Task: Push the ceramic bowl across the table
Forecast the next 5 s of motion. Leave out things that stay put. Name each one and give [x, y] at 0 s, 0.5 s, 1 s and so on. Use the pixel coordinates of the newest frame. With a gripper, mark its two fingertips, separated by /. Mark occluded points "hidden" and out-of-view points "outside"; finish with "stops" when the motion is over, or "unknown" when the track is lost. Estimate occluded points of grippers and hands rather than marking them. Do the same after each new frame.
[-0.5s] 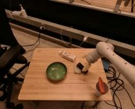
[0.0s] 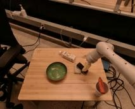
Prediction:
robot's right gripper: [83, 70]/[83, 59] [83, 70]/[83, 59] [83, 70]/[83, 59] [83, 70]/[83, 59] [80, 68]/[80, 62] [80, 69]/[79, 64] [78, 66]/[78, 65] [71, 68]/[71, 68] [70, 76]/[68, 71] [69, 76]/[67, 69] [70, 76]/[69, 72]

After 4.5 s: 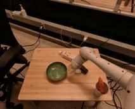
green ceramic bowl: [57, 71] [56, 71] [55, 71] [54, 71] [53, 71] [53, 71] [52, 71] [50, 71] [49, 71] [47, 70] [45, 69]
robot's right gripper: [69, 76]/[67, 69] [70, 76]/[69, 72] [72, 74]/[72, 73] [68, 75]/[68, 74] [68, 77]/[67, 73] [66, 78]/[65, 74] [64, 79]/[62, 75] [63, 79]/[61, 75] [60, 80]/[59, 76] [58, 80]/[56, 77] [57, 76]/[56, 75]

